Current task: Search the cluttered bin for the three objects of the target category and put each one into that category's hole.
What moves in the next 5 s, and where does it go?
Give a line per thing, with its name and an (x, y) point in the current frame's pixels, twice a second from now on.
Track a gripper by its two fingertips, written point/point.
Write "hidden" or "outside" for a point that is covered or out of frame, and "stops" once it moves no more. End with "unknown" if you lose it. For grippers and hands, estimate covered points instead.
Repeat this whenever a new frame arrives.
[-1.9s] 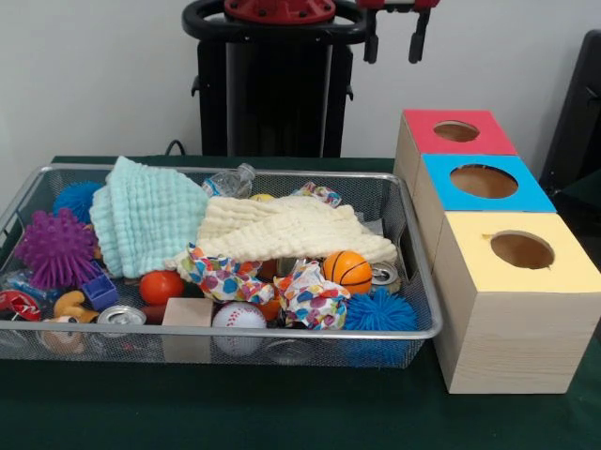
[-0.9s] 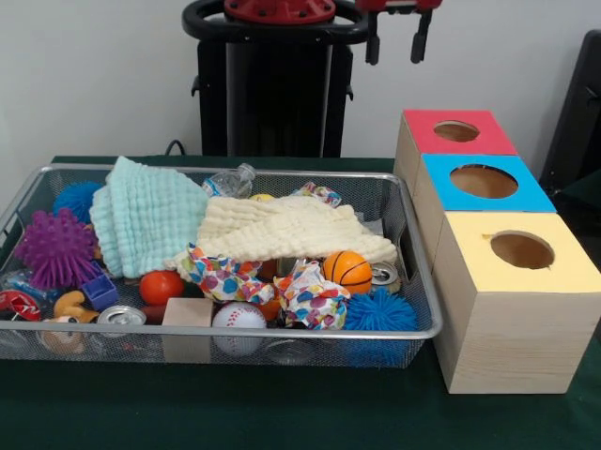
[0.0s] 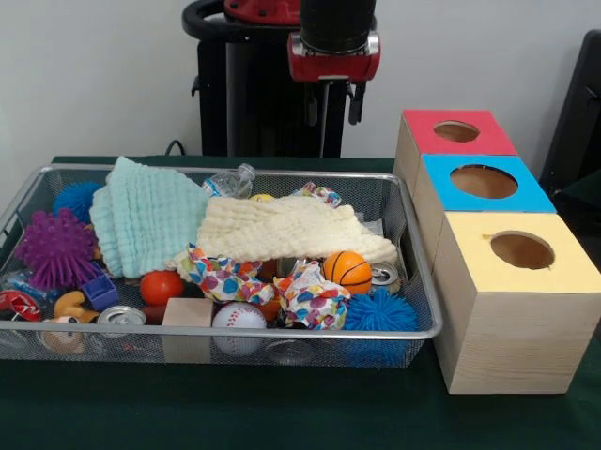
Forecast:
gripper: (345, 121)/(313, 123) (338, 137)/(308, 139) (343, 147)/(313, 150) (350, 172)/(318, 175) (354, 196)/(322, 201) (340, 209)/(309, 215) (340, 209)/(310, 214) (354, 176)/(325, 181) (346, 187)/(317, 192) (344, 207)/(316, 213) (340, 198)/(313, 203)

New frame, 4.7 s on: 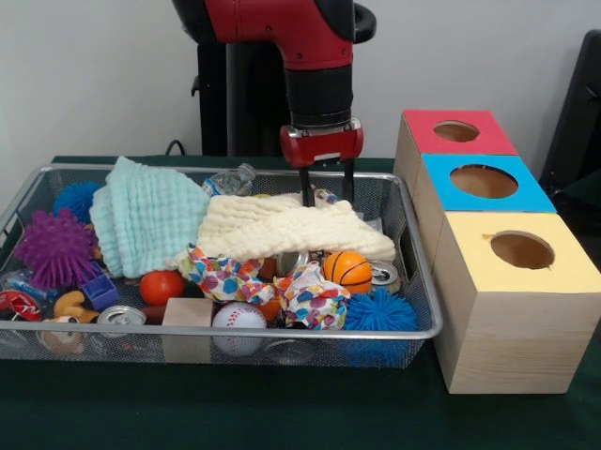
gripper: (342, 205)/(314, 210) (340, 197)/(312, 202) (339, 193)/(311, 198) (323, 195)/(323, 195) (319, 196)/(319, 196) (334, 194)/(305, 198) (332, 195)/(303, 199) (335, 199)/(307, 203) (341, 209)/(314, 215) (339, 213)/(312, 219) (338, 214)/(311, 219)

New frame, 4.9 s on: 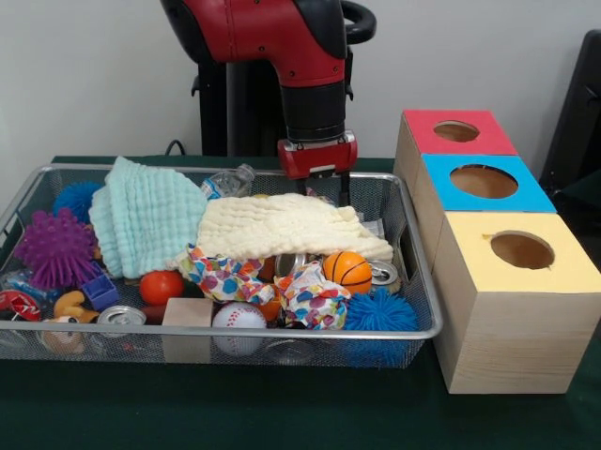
crumpled polka-dot paper: (319, 206) (320, 207) (320, 208) (320, 211) hidden hidden hidden hidden (318, 202) (318, 194) (320, 181)
gripper: (338, 214)/(311, 219) (342, 213)/(315, 219) (342, 215)/(315, 221) (342, 219)/(315, 226) (344, 222)/(317, 228) (345, 223)/(318, 230) (331, 225)/(326, 226) (328, 224)/(328, 224) (324, 214)/(324, 214) (317, 198)/(317, 198) (322, 191)/(322, 191)

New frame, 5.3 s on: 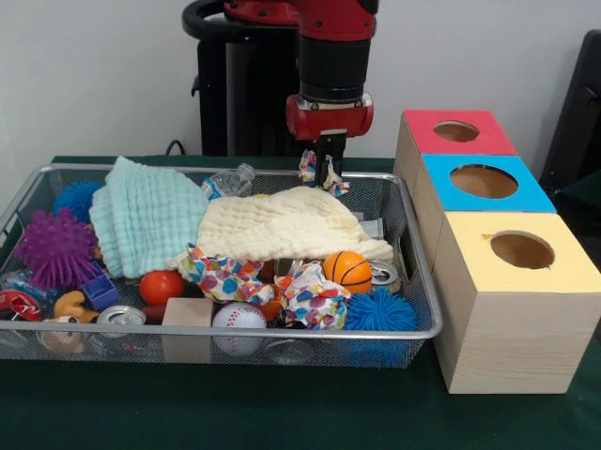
crumpled polka-dot paper: (322, 175) (334, 157) (350, 139) (368, 120) (382, 110) (404, 98) (422, 92) (450, 88) (474, 98) (472, 115) (466, 142)
gripper: (327, 182)/(327, 182) (339, 166)/(339, 166) (353, 149)/(353, 149) (371, 130)/(371, 130) (396, 114)/(396, 114) (408, 106)/(408, 106) (415, 100)/(415, 100) (448, 100)/(448, 100) (468, 109)/(468, 109) (467, 125)/(467, 125) (454, 156)/(454, 156)

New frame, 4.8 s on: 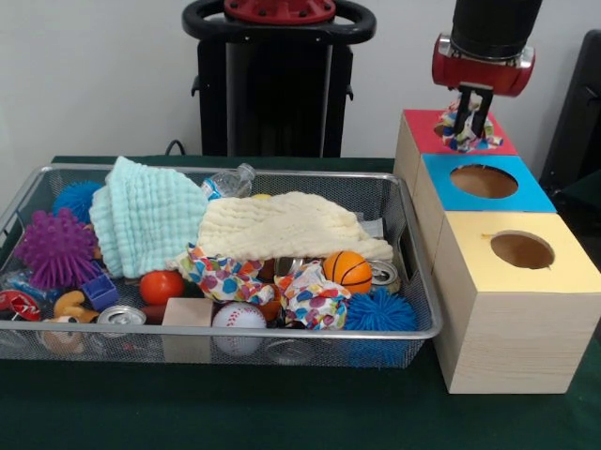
crumpled polka-dot paper: (468, 127) (465, 158) (494, 182) (520, 201) (528, 208) (523, 215) (522, 225) (523, 231) (523, 233) (522, 236) (521, 238)
gripper: (458, 138)/(458, 138) (458, 168)/(458, 168) (483, 195)/(483, 195) (515, 212)/(515, 212) (521, 219)/(521, 219) (512, 224)/(512, 224) (512, 236)/(512, 236) (516, 246)/(516, 246) (516, 248)/(516, 248) (518, 252)/(518, 252) (522, 258)/(522, 258)

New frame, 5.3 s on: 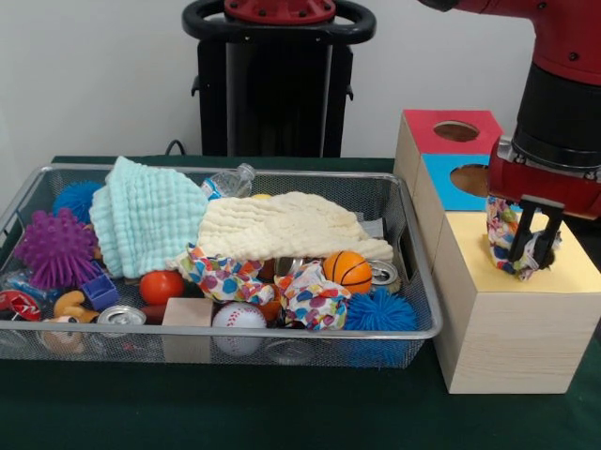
gripper: (520, 262)/(520, 262) (520, 261)/(520, 261) (537, 257)/(537, 257) (538, 241)/(538, 241) (509, 234)/(509, 234) (518, 236)/(511, 235) (555, 239)/(513, 230) (550, 239)/(508, 229) (538, 233)/(494, 223) (561, 211)/(514, 203) (551, 193)/(551, 193)

